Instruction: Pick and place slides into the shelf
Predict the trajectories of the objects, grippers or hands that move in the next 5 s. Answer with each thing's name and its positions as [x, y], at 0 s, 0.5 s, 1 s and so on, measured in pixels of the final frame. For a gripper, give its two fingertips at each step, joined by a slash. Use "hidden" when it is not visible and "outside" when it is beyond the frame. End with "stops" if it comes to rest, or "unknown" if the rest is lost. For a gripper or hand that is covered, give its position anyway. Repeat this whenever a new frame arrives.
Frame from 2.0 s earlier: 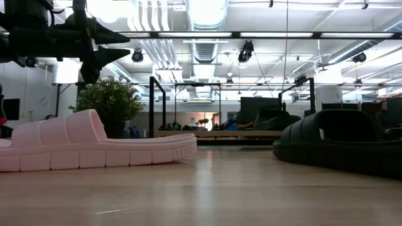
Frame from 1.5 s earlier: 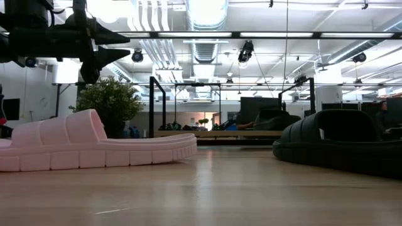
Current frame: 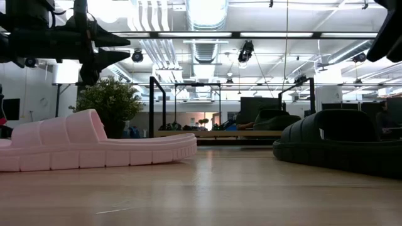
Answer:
black slide sandal: [347, 145] [347, 145] [347, 145] [347, 145] [347, 145] [347, 145] [347, 145] [347, 145] [347, 141] [346, 127] [347, 107]
robot's right gripper: [391, 64]/[371, 64] [391, 78]/[366, 73] [370, 96]/[350, 86] [365, 108]/[343, 94] [349, 119]/[332, 102] [328, 122]/[317, 106] [324, 131]/[315, 113] [320, 130]/[313, 115] [319, 126]/[318, 124] [317, 114]/[317, 114] [317, 101]/[317, 101]

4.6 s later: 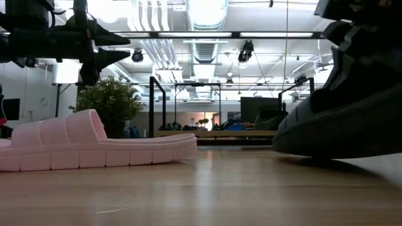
black slide sandal: [346, 124] [347, 103] [345, 68] [328, 33] [308, 19] [297, 12] [294, 10] [296, 9] [300, 10] [310, 12] [319, 15]
robot's right gripper: [317, 111]/[317, 111] [317, 97]/[317, 96] [318, 72]/[318, 72] [308, 34]/[308, 34] [305, 11]/[305, 11] outside outside outside outside outside [308, 10]/[308, 10]

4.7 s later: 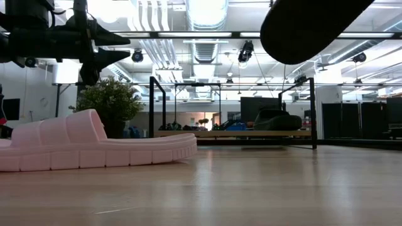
black slide sandal: [316, 13] [321, 16] [304, 16] [291, 17] [280, 22] [268, 28] [256, 39] [249, 49] [242, 71] [238, 82] [239, 89]
robot's right gripper: [307, 3]/[307, 3] [306, 11]/[306, 11] [296, 9]/[296, 9] [280, 15]/[280, 15] [270, 23]/[270, 23] [254, 29]/[254, 29] [249, 41]/[249, 41] [244, 47]/[244, 47] [236, 68]/[236, 68] [233, 76]/[233, 76] [234, 81]/[234, 81]

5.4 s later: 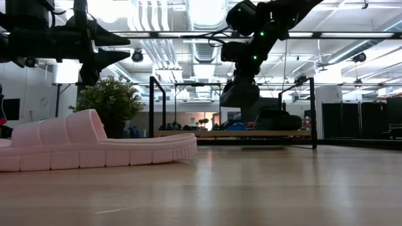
black slide sandal: [240, 95] [242, 102] [245, 107] [245, 112] [244, 118] [246, 118] [248, 120] [249, 120] [251, 121] stops
robot's right gripper: [235, 88]/[235, 88] [238, 96]/[238, 96] [239, 99]/[239, 99] [239, 102]/[239, 102] [237, 108]/[237, 108] [240, 111]/[240, 111] [243, 113]/[243, 113] [245, 115]/[245, 114] [243, 115]/[244, 110] [249, 118]/[249, 112] [251, 105]/[252, 100]

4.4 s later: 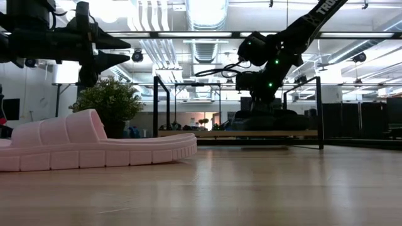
robot's left gripper: [129, 57]/[130, 47] [129, 58]/[130, 48] [129, 57]/[130, 47] [129, 57]/[130, 47] [129, 57]/[130, 47] [129, 57]/[130, 47] [129, 57]/[130, 47] [131, 37]/[127, 25] [124, 35]/[117, 22] [93, 30]/[86, 23] [57, 52]/[45, 46]
robot's right gripper: [250, 120]/[250, 114] [249, 108]/[250, 102] [245, 80]/[247, 78] [228, 15]/[231, 23] outside outside outside outside outside outside outside

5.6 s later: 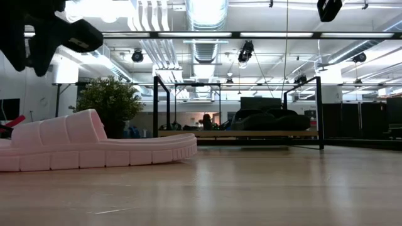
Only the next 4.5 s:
pink slide sandal: [90, 145] [90, 145] [90, 145] [90, 145] [90, 145] [93, 142] [95, 140] [97, 136] [98, 129] [99, 124]
robot's left gripper: [40, 73]/[26, 69] [31, 67]/[27, 57] [53, 79]/[76, 40] [17, 108]/[46, 76] [23, 131]/[56, 103] [45, 137]/[79, 104] [55, 131]/[79, 107] [66, 118]/[67, 118] [73, 100]/[73, 99] [75, 87]/[75, 87]

